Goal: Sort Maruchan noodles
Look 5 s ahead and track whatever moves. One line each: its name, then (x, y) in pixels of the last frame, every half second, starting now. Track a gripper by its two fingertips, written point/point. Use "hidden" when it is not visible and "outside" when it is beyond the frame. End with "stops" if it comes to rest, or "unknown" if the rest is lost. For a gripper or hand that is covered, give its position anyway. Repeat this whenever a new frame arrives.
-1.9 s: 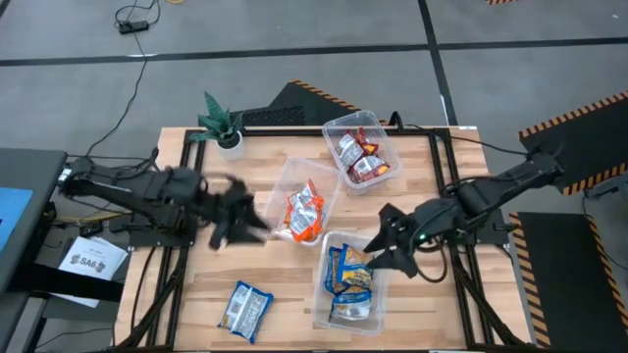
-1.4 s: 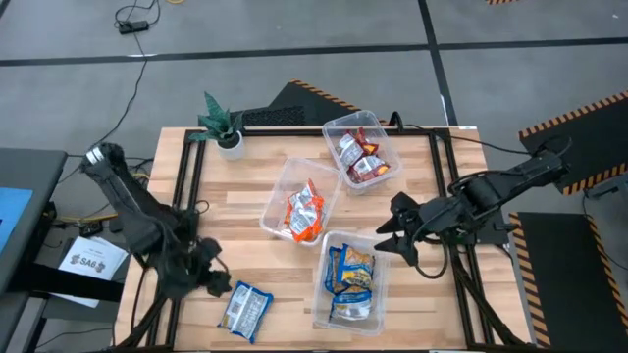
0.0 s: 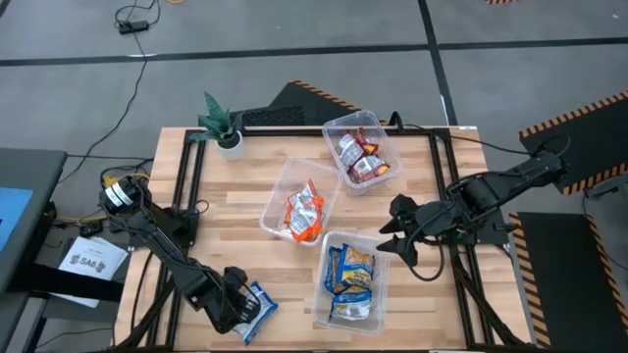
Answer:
blue noodle packet: (248, 312) (252, 308) (252, 308) (252, 308) (250, 305) (246, 298) (257, 293) (312, 280) (356, 276) (350, 278) (349, 277)
robot's left gripper: (242, 305)/(244, 306) (239, 291)/(239, 291) (237, 290)/(240, 293) (241, 303)/(251, 317) (242, 298)/(254, 313) (244, 301)/(244, 301) (245, 291)/(245, 291) (309, 277)/(309, 277) (352, 276)/(352, 276) (355, 263)/(356, 275) (324, 217)/(325, 227)
robot's right gripper: (377, 249)/(380, 232) (378, 249)/(381, 232) (378, 249)/(381, 232) (378, 249)/(381, 232) (378, 247)/(382, 231) (376, 243)/(381, 227) (377, 244)/(381, 227) (378, 241)/(381, 224) (391, 218)/(390, 201) stops

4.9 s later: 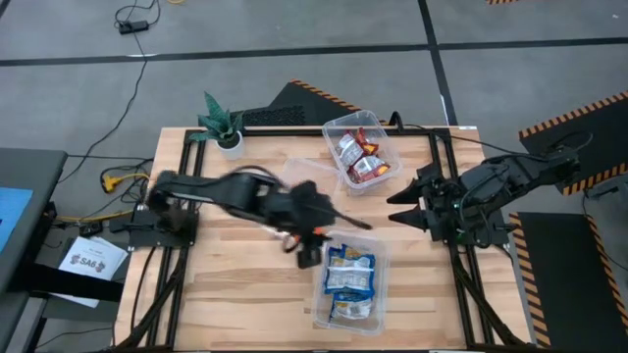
robot's left gripper: (331, 226)/(333, 240) (285, 205)/(285, 206) (243, 197)/(243, 197) (223, 200)/(223, 200) (235, 211)/(235, 211) (238, 215)/(238, 215) (238, 223)/(238, 223) (245, 227)/(245, 227) (246, 221)/(246, 221) (247, 214)/(247, 214) (247, 214)/(247, 214)
robot's right gripper: (389, 218)/(387, 201) (388, 215)/(387, 198) (387, 207)/(387, 191) (386, 205)/(387, 190) (386, 204)/(387, 190) (386, 204)/(387, 190) (386, 205)/(387, 190) (386, 205)/(387, 190) (388, 207)/(390, 191) (395, 204)/(395, 187) (404, 192)/(404, 190)

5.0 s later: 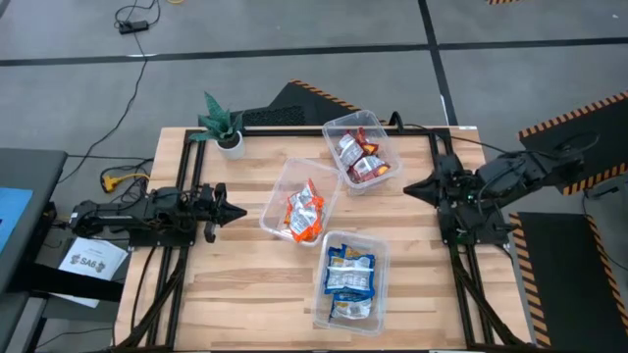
robot's right gripper: (404, 192)/(404, 190) (399, 196)/(399, 195) (401, 193)/(401, 192) (401, 185)/(401, 185) (399, 190)/(399, 190) (392, 200)/(392, 199) (391, 208)/(390, 206) stops

